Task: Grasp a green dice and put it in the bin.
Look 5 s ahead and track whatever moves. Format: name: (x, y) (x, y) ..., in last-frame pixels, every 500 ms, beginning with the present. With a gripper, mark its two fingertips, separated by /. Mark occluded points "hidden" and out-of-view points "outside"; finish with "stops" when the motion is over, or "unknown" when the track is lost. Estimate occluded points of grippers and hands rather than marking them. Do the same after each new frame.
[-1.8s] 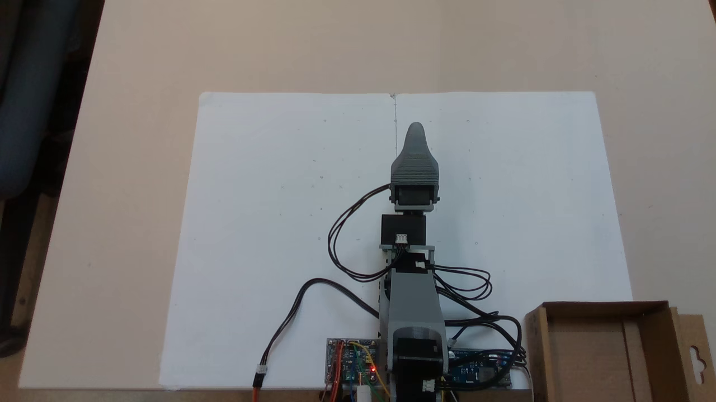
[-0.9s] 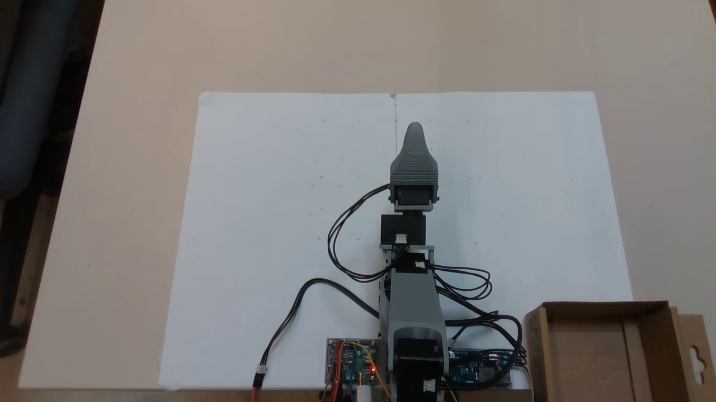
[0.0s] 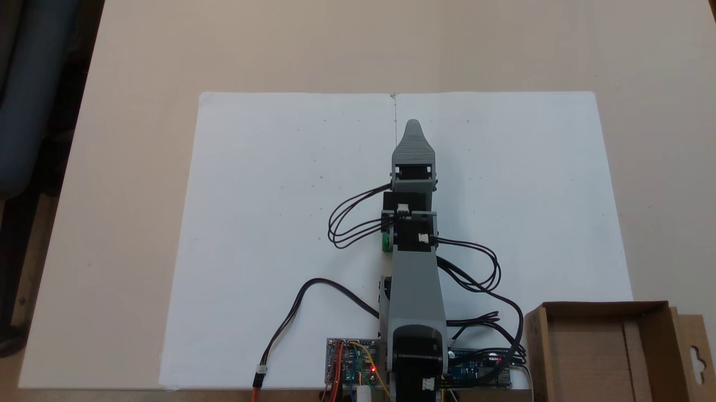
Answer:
gripper: (407, 108)/(405, 138) (407, 106)/(405, 145) (410, 123)/(402, 164) (410, 141)/(403, 183) (409, 154)/(402, 195) (396, 169)/(394, 210) (390, 171)/(394, 213) (390, 173)/(394, 215) stops

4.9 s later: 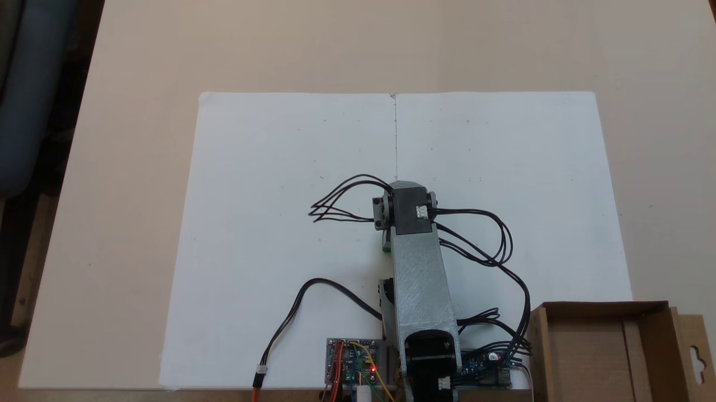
gripper: (393, 173)/(392, 214) (394, 192)/(393, 231) (394, 194)/(393, 234) (392, 190)/(391, 228) (388, 199)/(389, 236) (388, 196)/(389, 232) (388, 207)/(389, 234) (392, 205)/(392, 232) (392, 210)/(392, 229) (471, 94)/(465, 116) (632, 249)/(610, 262)

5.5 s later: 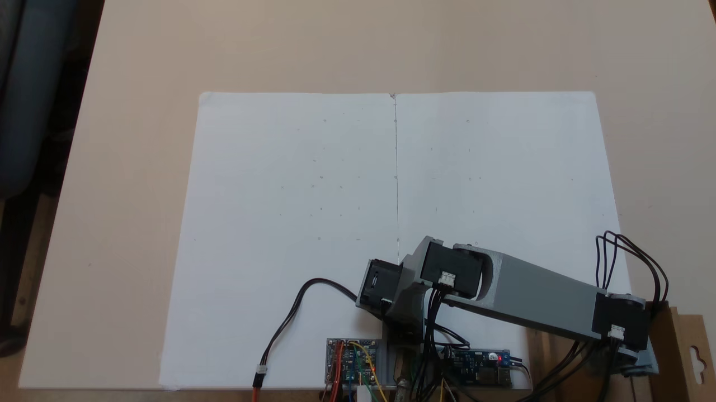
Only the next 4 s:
gripper: (665, 347)/(632, 354) (675, 223)/(637, 241) (540, 54)/(519, 96) (413, 35)/(412, 77) (405, 68)/(404, 103) (411, 65)/(410, 92) (409, 85)/(408, 106) (409, 98)/(407, 116) (409, 98)/(407, 116)

